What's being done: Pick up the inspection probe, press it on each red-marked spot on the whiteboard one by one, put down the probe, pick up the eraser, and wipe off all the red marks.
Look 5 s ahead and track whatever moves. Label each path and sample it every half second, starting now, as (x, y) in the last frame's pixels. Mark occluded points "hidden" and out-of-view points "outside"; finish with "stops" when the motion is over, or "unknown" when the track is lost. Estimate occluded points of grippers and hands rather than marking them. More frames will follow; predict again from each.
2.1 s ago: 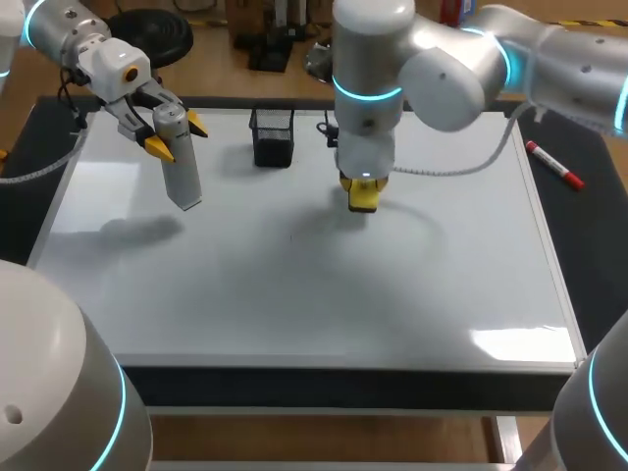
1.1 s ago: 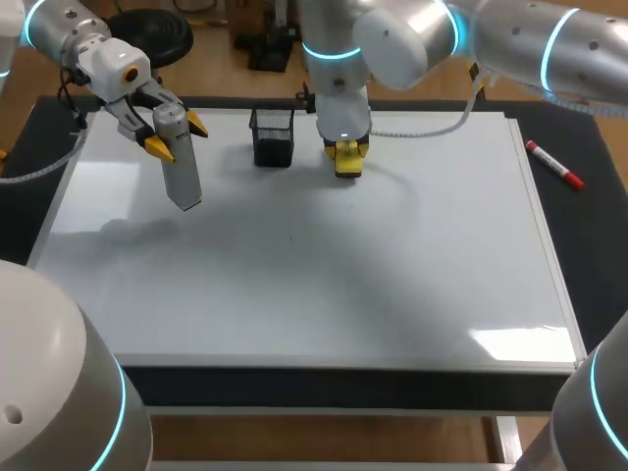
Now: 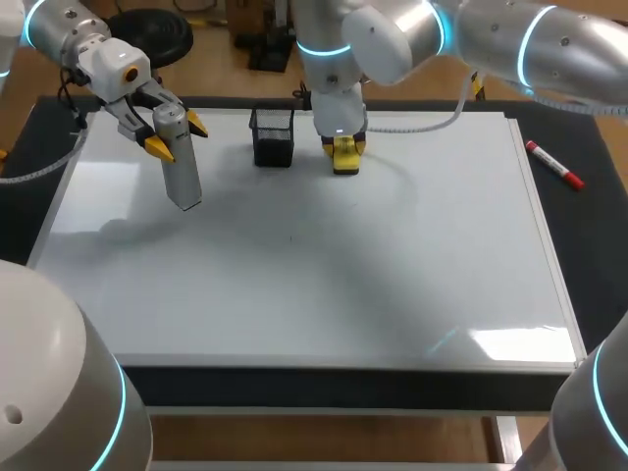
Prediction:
gray inspection probe: (178, 157) (178, 157) (178, 157) (178, 157) (178, 157) (178, 157) (178, 157) (178, 150) (184, 130) (200, 106) (216, 87)
robot's left gripper: (187, 140) (187, 140) (187, 140) (187, 140) (187, 140) (187, 140) (187, 140) (190, 130) (193, 109) (214, 83) (229, 62)
robot's right gripper: (346, 152) (353, 147) (378, 134) (407, 116) (429, 103) (436, 102) stops

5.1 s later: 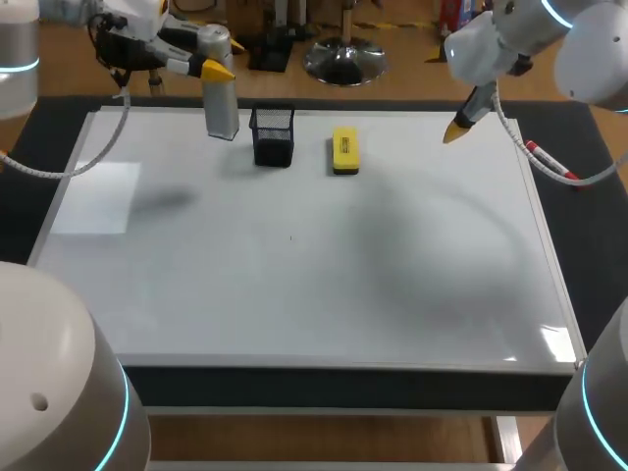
gray inspection probe: (219, 83) (239, 70) (253, 69) (262, 69) (264, 71) (267, 74) (270, 79) (269, 86) (270, 97) (272, 104) (271, 108)
robot's left gripper: (233, 58) (254, 45) (267, 43) (276, 46) (276, 46) (279, 48) (281, 53) (280, 62) (282, 72) (284, 80) (283, 85)

